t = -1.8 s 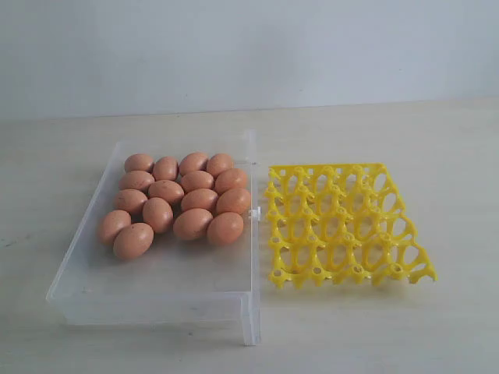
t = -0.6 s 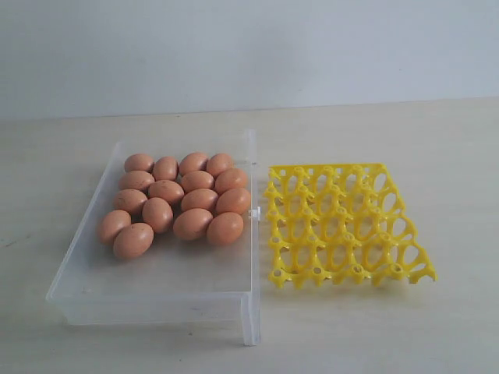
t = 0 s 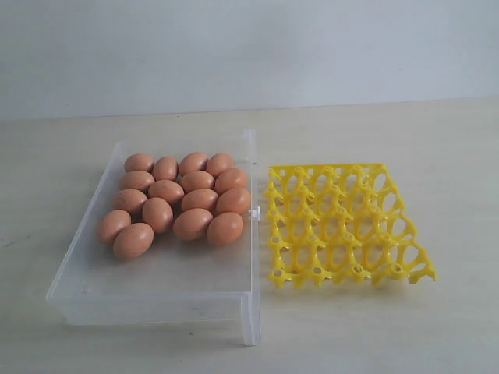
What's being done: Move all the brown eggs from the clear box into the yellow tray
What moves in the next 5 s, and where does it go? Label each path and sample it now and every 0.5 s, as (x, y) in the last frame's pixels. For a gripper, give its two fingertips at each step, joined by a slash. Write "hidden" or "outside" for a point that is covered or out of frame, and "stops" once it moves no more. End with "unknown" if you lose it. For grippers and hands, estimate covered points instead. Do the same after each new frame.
robot's right gripper: outside outside outside outside outside (457, 229)/(457, 229) (300, 220)/(301, 219) (153, 256)/(178, 232) (70, 208)/(108, 197) (124, 196)/(156, 188) (124, 204)/(155, 195)

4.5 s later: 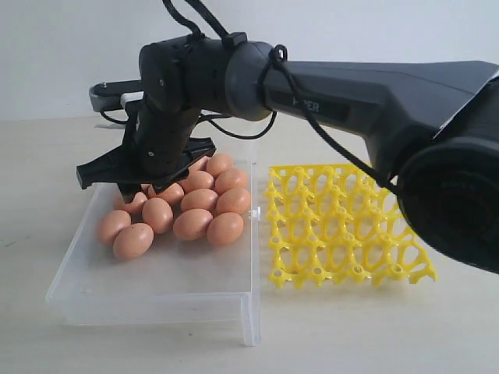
brown egg: (193, 224) (193, 224) (193, 224) (193, 224) (193, 224) (193, 224) (192, 227) (174, 250) (168, 277) (166, 288) (163, 259)
brown egg: (157, 215) (157, 216) (156, 218) (155, 219) (153, 220) (157, 224) (153, 231) (139, 238) (145, 237) (151, 232) (150, 233)
brown egg: (133, 241) (135, 242) (137, 244) (137, 246) (129, 252) (102, 261) stops
robot's right gripper: (124, 196)/(156, 188) (124, 204)/(155, 195) (130, 210)/(165, 197) (135, 224)/(169, 210) (131, 218)/(164, 205) (136, 220)/(163, 208) (136, 192)/(137, 191) (122, 215)/(157, 200) (127, 228)/(162, 215) (135, 246)/(170, 232) (130, 238)/(163, 224)

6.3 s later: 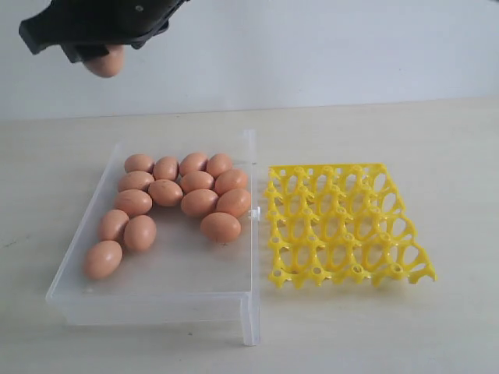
brown egg: (104, 58) hidden (295, 113) (291, 134) (287, 162) (290, 166) (290, 165) (288, 168) (286, 172) stops
robot's right gripper: (70, 50)/(114, 35) (210, 53)/(253, 44) (269, 111)/(305, 106) (271, 131)/(303, 127) (268, 160)/(298, 155) (275, 159)/(304, 155) (273, 158)/(302, 154) (272, 159)/(304, 154) (266, 98)/(267, 97) (163, 200)/(182, 189) (107, 206)/(150, 197)

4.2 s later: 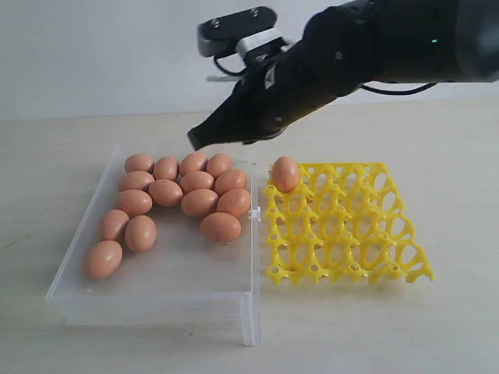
brown egg: (140, 233) (140, 233) (140, 233) (139, 234) (139, 235) (142, 233) (146, 232) (150, 229) (151, 218) (133, 161) (323, 122)
robot's right gripper: (229, 130)/(231, 129) (129, 197)/(164, 182) (108, 217)/(150, 211) (112, 219)/(153, 214) (119, 226)/(158, 220) (122, 235)/(161, 228) (125, 234)/(163, 226) (129, 233)/(166, 222) (134, 231)/(164, 219) (99, 162)/(135, 145) (297, 109)/(331, 109)

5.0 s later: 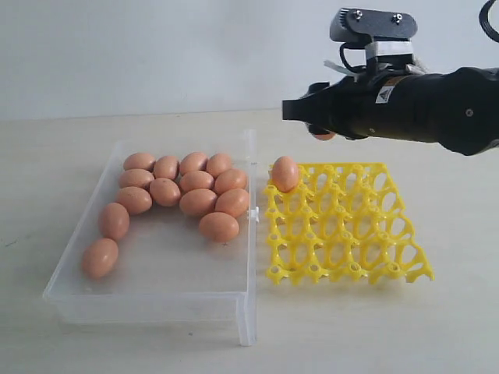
brown egg: (323, 122) (327, 148) (323, 153) (318, 158) (315, 167) (313, 174) stops
robot's right gripper: (297, 109)/(331, 109) (307, 139)/(337, 140) (303, 158)/(331, 159) (297, 151)/(325, 151) (298, 157)/(326, 156) (296, 161)/(330, 159) (297, 105)/(335, 103) (224, 157)/(250, 147) (189, 225)/(211, 200) (202, 238)/(218, 201) (206, 257)/(221, 221)

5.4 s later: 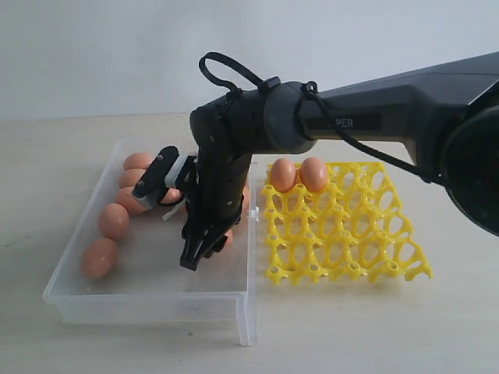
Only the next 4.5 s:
brown egg: (214, 233) (168, 159) (345, 97) (377, 154) (363, 154) (354, 158) (347, 165) (345, 167) (343, 164) (342, 173)
robot's right gripper: (204, 254)/(217, 226) (160, 180)/(187, 158) (315, 103)/(350, 97) (359, 149)/(391, 150) (345, 152)/(375, 152) (333, 151)/(363, 151) (331, 166)/(360, 165) (327, 157)/(356, 155) (326, 163)/(356, 161) (313, 121)/(349, 118)

